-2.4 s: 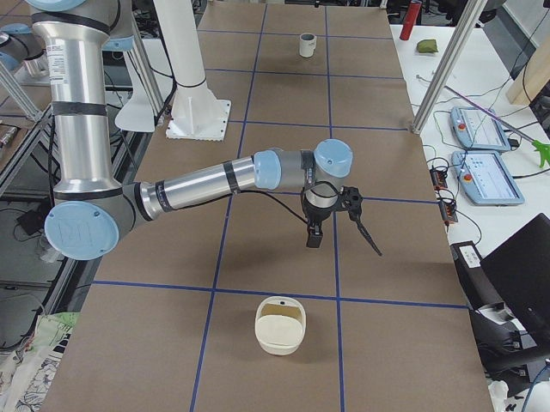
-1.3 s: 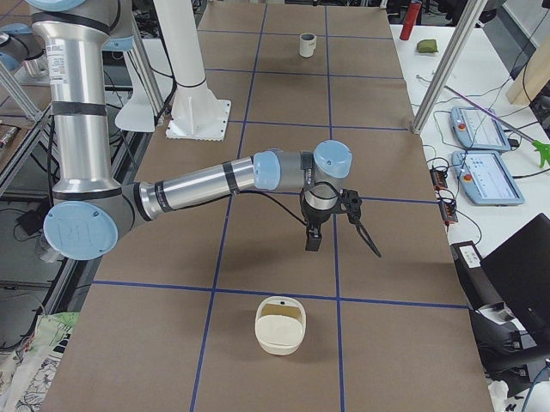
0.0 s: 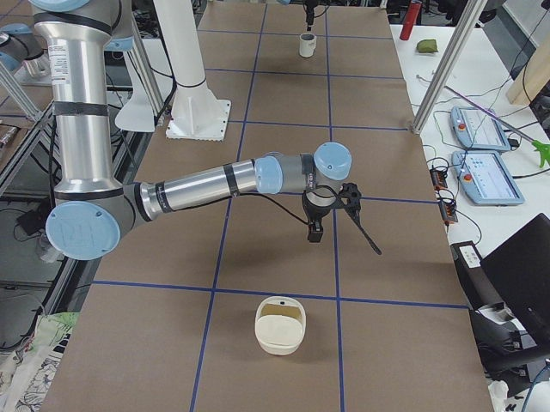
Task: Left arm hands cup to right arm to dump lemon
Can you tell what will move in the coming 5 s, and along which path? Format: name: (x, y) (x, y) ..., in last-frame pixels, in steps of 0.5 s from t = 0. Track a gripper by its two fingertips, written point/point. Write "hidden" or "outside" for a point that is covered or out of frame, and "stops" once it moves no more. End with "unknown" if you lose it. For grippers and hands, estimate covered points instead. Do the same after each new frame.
white mug: (308, 45) (308, 45) (308, 45) (309, 43) (311, 36) (316, 50) (325, 61) (334, 72) (339, 77) (339, 76) (333, 77)
robot's left gripper: (308, 25)/(309, 33) (309, 31)/(309, 39) (307, 37)/(307, 43) (308, 40)/(308, 40) (311, 31)/(311, 31) (315, 43)/(315, 43) (326, 61)/(326, 62) (333, 68)/(333, 69) (336, 69)/(336, 70) (335, 68)/(336, 68) (331, 65)/(332, 65)
robot's right gripper: (308, 212)/(311, 238) (307, 214)/(310, 240) (307, 213)/(310, 240) (306, 211)/(310, 237) (309, 203)/(314, 228) (323, 175)/(332, 197) (335, 150)/(345, 168) (330, 123)/(340, 138) (314, 106)/(325, 119) (302, 94)/(311, 106) (299, 92)/(308, 104)

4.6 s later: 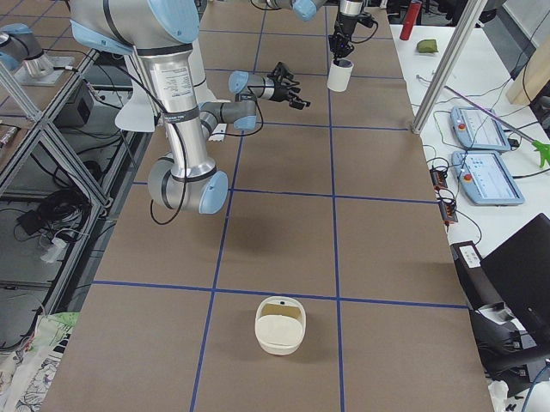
white mug: (339, 76) (331, 77) (323, 79) (315, 81) (311, 81) (308, 82) (305, 82) (304, 82) (302, 82) stops
robot's left gripper: (335, 67)/(335, 68) (329, 64)/(330, 65) (320, 69)/(320, 69) (315, 72)/(315, 73) (311, 72)/(311, 73) (309, 72)/(309, 72) (305, 74)/(305, 75) (304, 75)/(304, 75) (303, 75)/(303, 75) stops
robot's right gripper: (300, 93)/(309, 105) (299, 92)/(308, 104) (298, 88)/(308, 101) (298, 81)/(306, 93) stops

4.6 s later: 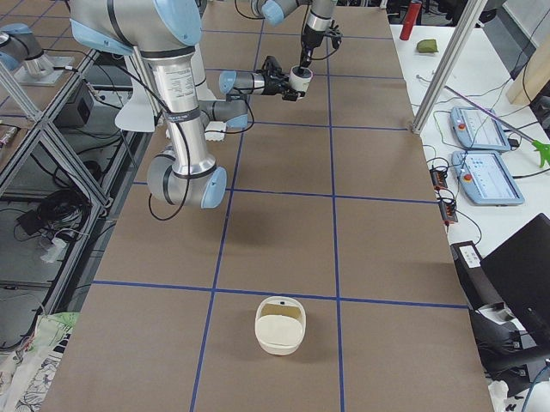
white mug: (300, 82) (299, 82) (298, 82) (304, 88) (312, 97) (324, 112) (343, 138) (349, 165) (334, 196) (321, 225) (309, 252)
robot's left gripper: (300, 74)/(300, 75) (299, 75)/(299, 75) (299, 71)/(299, 73) (309, 47)/(310, 56) (317, 39)/(320, 48) (318, 41)/(321, 51) (317, 43)/(320, 53) (317, 43)/(320, 53) (317, 43)/(320, 54) (315, 46)/(318, 56) (313, 46)/(317, 57)
robot's right gripper: (296, 82)/(304, 95) (296, 82)/(304, 95) (297, 83)/(305, 95) (296, 81)/(303, 94) (306, 90)/(312, 104) (327, 110)/(332, 126) (350, 135)/(354, 153) (353, 161)/(355, 181) (339, 184)/(338, 208) (317, 229)/(314, 255) (310, 253)/(302, 280)

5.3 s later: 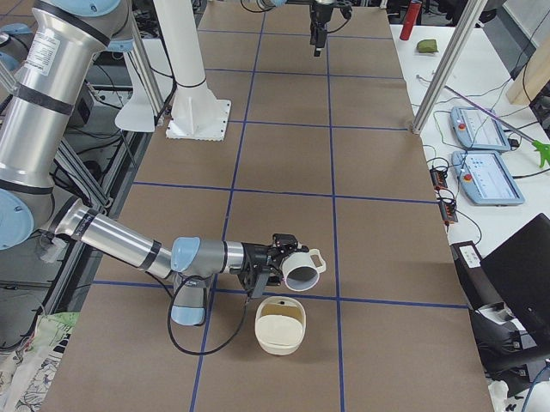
white mug: (302, 270) (299, 273) (295, 277) (291, 281) (287, 286) (289, 284) (293, 278) (315, 254) (337, 230) (359, 204) (363, 171)
robot's left gripper: (313, 47)/(316, 58) (313, 47)/(316, 58) (313, 47)/(316, 57) (313, 46)/(316, 57) (315, 45)/(318, 56) (315, 44)/(318, 55) (316, 44)/(319, 55) (317, 44)/(320, 55) (318, 43)/(321, 54) (319, 43)/(323, 54) (325, 42)/(330, 53)
robot's right gripper: (309, 251)/(299, 274) (310, 256)/(297, 273) (306, 266)/(292, 275) (306, 274)/(292, 274) (301, 282)/(289, 275) (305, 283)/(293, 272) (307, 278)/(295, 264) (312, 265)/(299, 254) (342, 230)/(326, 233) (367, 187)/(352, 206) (371, 162)/(367, 187)

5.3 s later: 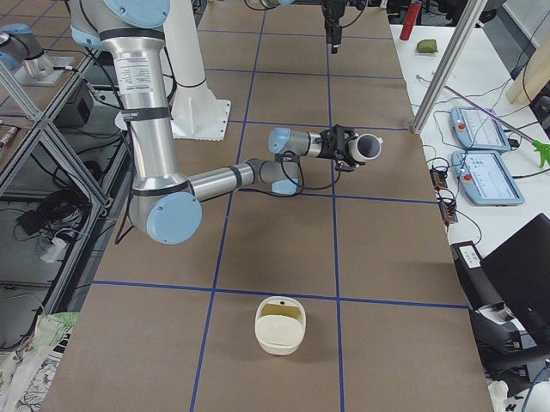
white mug: (366, 148) (345, 120) (327, 96) (316, 88) (314, 88) (311, 87) stops
robot's left gripper: (329, 45)/(334, 55) (327, 47)/(333, 56) (323, 48)/(329, 58) (320, 54)/(327, 64) (313, 60)/(319, 72) (307, 67)/(312, 78) (305, 70)/(309, 79) (306, 73)/(308, 79) stops
robot's right gripper: (365, 142)/(365, 164) (343, 112)/(344, 128) (326, 95)/(329, 107) (317, 89)/(319, 101) (313, 89)/(315, 100) stops

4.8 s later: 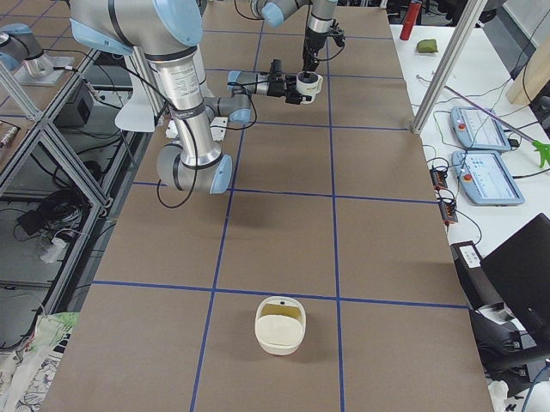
white mug: (308, 87) (307, 87) (306, 87) (307, 86) (313, 76) (319, 67) (322, 58) (321, 48) (317, 43) (310, 42) (304, 40)
robot's left gripper: (304, 75)/(306, 79) (304, 76)/(305, 79) (304, 76)/(304, 77) (303, 75)/(304, 76) (307, 68)/(308, 69) (319, 56)/(319, 57) (319, 44)/(319, 45) (320, 38)/(320, 38) (316, 31)/(316, 32) (307, 31)/(307, 32) (305, 33)/(305, 33)
robot's right gripper: (310, 87)/(312, 99) (310, 87)/(311, 99) (309, 87)/(311, 99) (308, 90)/(309, 103) (305, 99)/(307, 111) (311, 107)/(314, 119) (323, 109)/(327, 123) (342, 131)/(348, 147) (359, 151)/(365, 170) (359, 167)/(366, 189) (352, 172)/(361, 192)

